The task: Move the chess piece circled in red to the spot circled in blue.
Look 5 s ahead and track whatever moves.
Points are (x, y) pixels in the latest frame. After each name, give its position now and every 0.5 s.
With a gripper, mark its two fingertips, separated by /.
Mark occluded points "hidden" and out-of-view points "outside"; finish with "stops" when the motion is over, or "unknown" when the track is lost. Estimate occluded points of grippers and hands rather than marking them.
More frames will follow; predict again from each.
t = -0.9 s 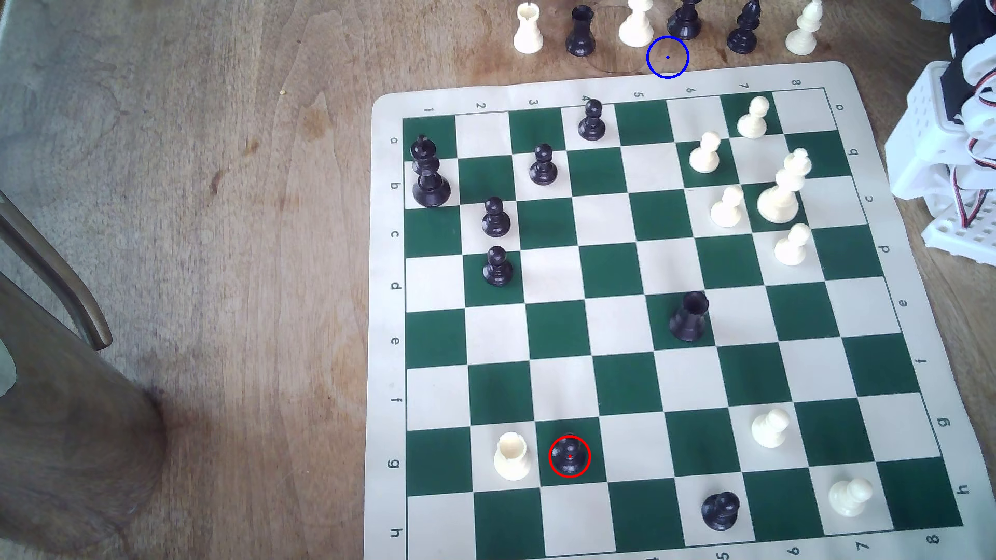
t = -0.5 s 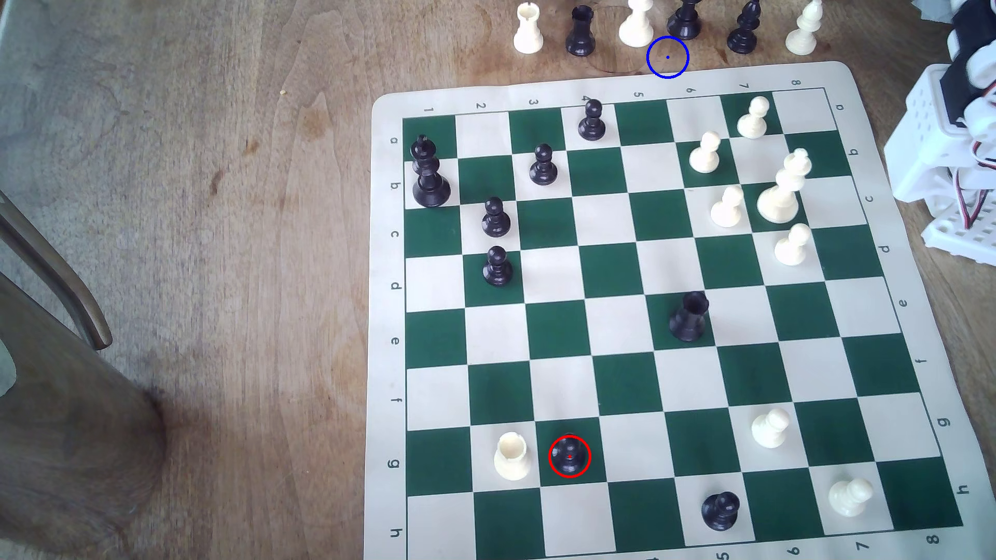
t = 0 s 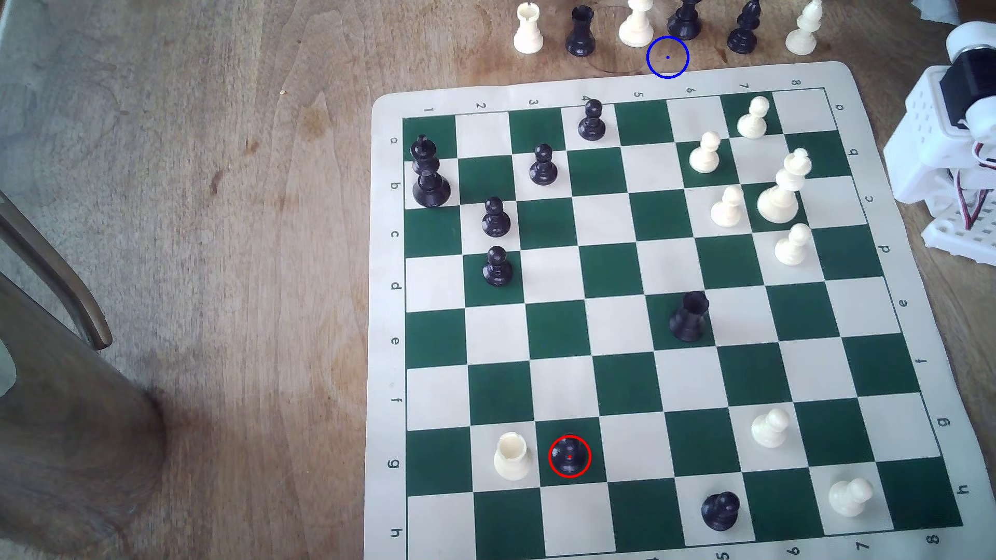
black pawn: (570, 456) (570, 456) (570, 456) (570, 456) (570, 456) hidden (570, 456) (570, 456) (569, 456) (549, 420) (574, 308)
gripper: outside outside (640, 256)/(648, 284) (601, 376)/(605, 406) (581, 430)/(587, 467) (560, 433)/(564, 471) (563, 435)/(568, 470) (565, 435)/(569, 462) (569, 444)/(572, 460) (567, 433)/(570, 445) (518, 142)/(517, 152)

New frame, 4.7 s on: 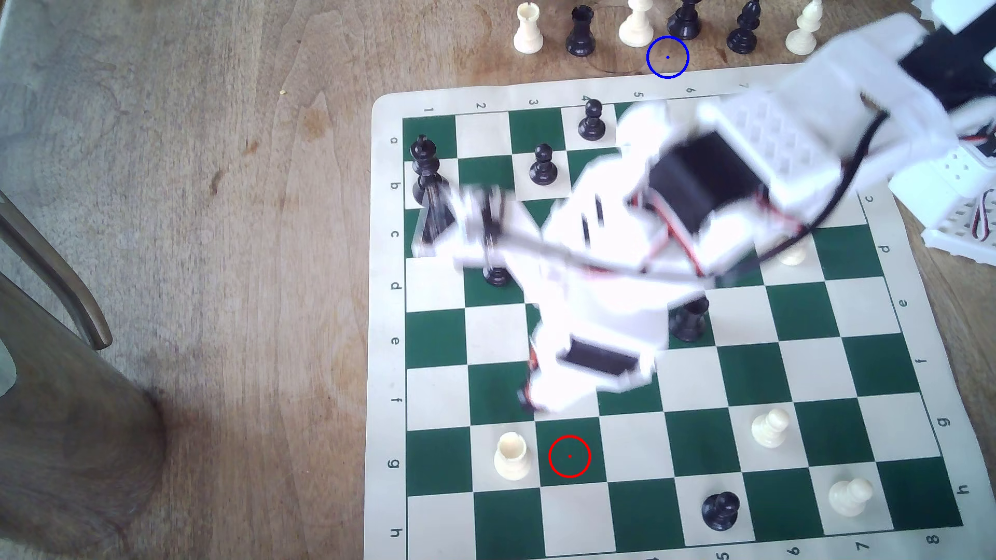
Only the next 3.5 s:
black pawn: (537, 397) (599, 248) (661, 100) (683, 46) (672, 52) (666, 55) stops
gripper: (538, 379)/(540, 391) (576, 1)/(572, 9) (675, 18)/(670, 25) (685, 30)/(680, 36) (671, 37)/(666, 44) (658, 40)/(654, 46) (660, 38)/(656, 45) (652, 29)/(635, 52)

